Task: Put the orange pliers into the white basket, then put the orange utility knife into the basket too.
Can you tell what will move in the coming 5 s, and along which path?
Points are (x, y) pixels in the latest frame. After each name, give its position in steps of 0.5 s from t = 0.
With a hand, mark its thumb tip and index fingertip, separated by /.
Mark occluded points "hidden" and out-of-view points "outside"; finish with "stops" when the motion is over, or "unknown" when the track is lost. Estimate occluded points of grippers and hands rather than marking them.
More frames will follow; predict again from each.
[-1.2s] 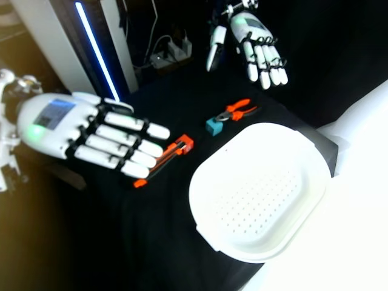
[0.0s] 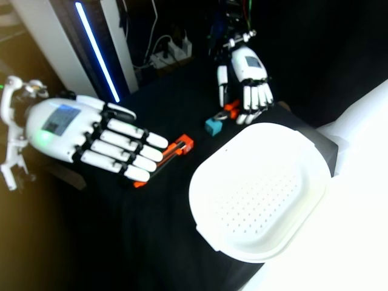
orange pliers: (236, 112) (238, 94) (250, 100) (264, 138) (262, 166) (261, 181) (259, 180) stops
orange utility knife: (159, 164) (159, 164) (159, 164) (159, 164) (159, 164) (158, 162) (155, 157) (152, 153) (175, 162) (198, 171) (220, 176)
red cube: (185, 144) (185, 144) (185, 144) (185, 144) (185, 144) (183, 141) (177, 134) (171, 127) stops
left hand: (133, 117)/(166, 144) (134, 117)/(166, 144) (134, 118)/(166, 144) (134, 119)/(166, 144) (134, 124)/(167, 146) (137, 130)/(168, 151) (147, 135)/(171, 156) (156, 139)/(174, 162) (185, 138)/(203, 166) (213, 137)/(231, 170) (224, 132)/(248, 161)
right hand: (222, 105)/(239, 122) (224, 94)/(242, 101) (235, 103)/(257, 106) (249, 137)/(279, 145) (244, 140)/(283, 157) (237, 114)/(286, 132) (238, 91)/(284, 102) (239, 69)/(281, 72) (239, 69)/(282, 70) stops

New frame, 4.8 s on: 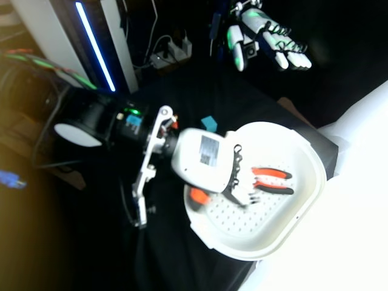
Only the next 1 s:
orange utility knife: (212, 176) (231, 177) (238, 177)
left hand: (230, 136)/(249, 173) (215, 125)/(248, 142) (177, 110)/(183, 129)
right hand: (240, 69)/(284, 67) (238, 70)/(284, 68) (241, 61)/(291, 52)

